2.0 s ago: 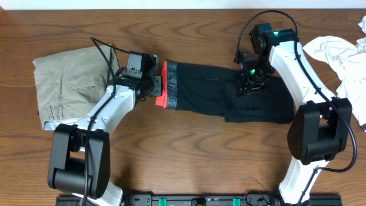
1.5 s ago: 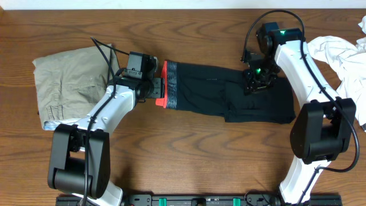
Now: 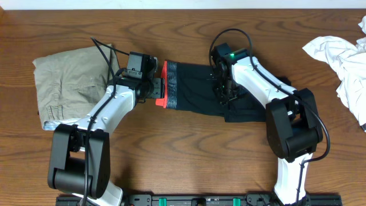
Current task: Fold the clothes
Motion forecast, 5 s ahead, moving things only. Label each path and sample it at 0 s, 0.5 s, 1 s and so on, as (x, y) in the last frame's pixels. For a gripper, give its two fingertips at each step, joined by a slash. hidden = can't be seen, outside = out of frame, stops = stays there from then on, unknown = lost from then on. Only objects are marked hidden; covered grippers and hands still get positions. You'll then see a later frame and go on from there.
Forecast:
robot's right gripper: (222, 103)/(232, 100) (217, 104)/(227, 101) (219, 104)/(229, 100) (224, 102)/(231, 99) (219, 102)/(228, 99) (218, 99)/(227, 96) (219, 101)/(228, 98) (226, 99)/(226, 99) (227, 95)/(227, 95) stops

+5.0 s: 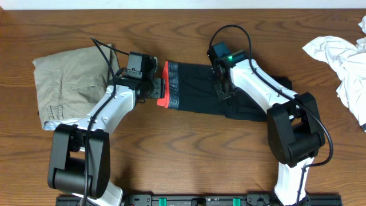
black shorts with red waistband: (228, 93) (228, 93) (228, 93) (228, 93) (228, 93) (228, 93) (228, 93) (229, 94) (214, 94) (187, 88) (173, 86)
robot's left gripper: (148, 86)/(164, 88) (148, 86)/(164, 88) (148, 86)/(164, 88) (148, 86)/(164, 88) (148, 86)/(164, 88) (146, 86)/(168, 87) (158, 88)/(178, 90) (178, 94)/(182, 94) (161, 91)/(162, 91) (132, 79)/(132, 79) (115, 81)/(115, 81)
robot's right gripper: (229, 94)/(229, 94) (229, 92)/(230, 91) (229, 93)/(231, 92) (228, 89)/(229, 89) (224, 85)/(229, 83) (237, 90)/(242, 88) (243, 90)/(248, 89) (241, 90)/(247, 89) (242, 90)/(246, 89) (262, 89)/(267, 89) (275, 92)/(281, 92)

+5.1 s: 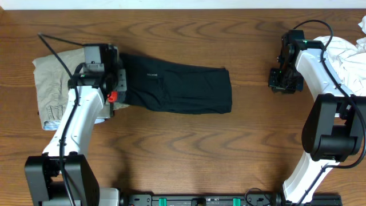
black shorts with red waistband: (170, 86) (183, 87) (194, 88) (200, 88) (202, 88) (205, 89) (212, 92) stops
robot's left gripper: (117, 77)/(118, 77) (152, 74)/(153, 74) (180, 74)/(180, 74) (196, 75)/(196, 75) (206, 80)/(207, 80) (210, 82)/(211, 83) (228, 81)/(240, 87) (185, 81)/(197, 83) (172, 78)/(185, 80) stops
robot's right gripper: (275, 91)/(281, 92) (271, 92)/(278, 93) (264, 92)/(272, 93) (260, 92)/(267, 93) (260, 92)/(267, 93) (258, 92)/(266, 93) (256, 93)/(263, 94) (242, 93)/(253, 95) (228, 90)/(240, 92) (225, 90)/(237, 92) (226, 86)/(227, 86)

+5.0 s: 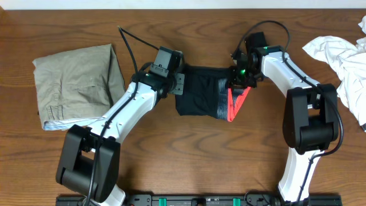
black shorts with red waistband: (210, 92) (215, 92) (220, 92) (225, 92) (224, 92) (224, 92) (221, 92) (221, 87) (221, 86) (225, 89) (227, 91)
robot's right gripper: (226, 86)/(227, 86) (239, 74)/(239, 74) (252, 81)/(252, 81) (256, 85)/(261, 86) (254, 96)/(262, 98) (246, 97)/(257, 102) (247, 98)/(247, 98) (240, 78)/(240, 78) (233, 71)/(233, 71) (251, 87)/(252, 87) (248, 100)/(260, 103)

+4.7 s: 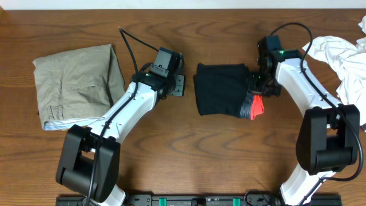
black shorts with red waistband: (228, 91) (227, 91) (227, 91) (230, 92) (236, 83) (235, 85) (218, 98) (203, 111) (209, 115) stops
robot's right gripper: (254, 93)/(257, 94) (247, 103)/(260, 108) (244, 104)/(247, 105) (252, 106)/(253, 106) (255, 80)/(256, 80) (251, 87)/(252, 87) (240, 102)/(240, 102) (220, 117)/(221, 117) (228, 119)/(231, 119) (219, 98)/(219, 98) (228, 108)/(230, 107)

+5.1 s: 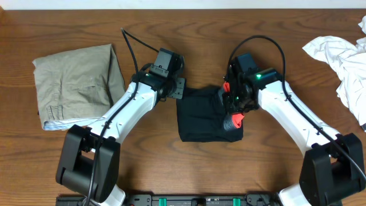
black shorts with red waistband: (210, 114) (210, 114) (211, 114) (211, 114) (211, 114) (211, 114) (212, 114) (212, 114) (209, 110) (190, 90) (183, 81)
robot's left gripper: (172, 85)/(184, 88) (171, 86)/(184, 88) (180, 90)/(185, 92) (188, 96)/(190, 96) (189, 111)/(191, 112) (178, 102)/(182, 103) (190, 97)/(195, 96) (203, 122)/(208, 121) (194, 128)/(199, 127) (166, 88)/(172, 86) (154, 83)/(172, 74)
robot's right gripper: (229, 110)/(230, 109) (230, 115)/(244, 113) (236, 97)/(236, 97) (229, 106)/(233, 105) (226, 119)/(237, 117) (225, 117)/(237, 114) (221, 89)/(237, 85) (240, 83)/(259, 82) (253, 84)/(272, 86) stops

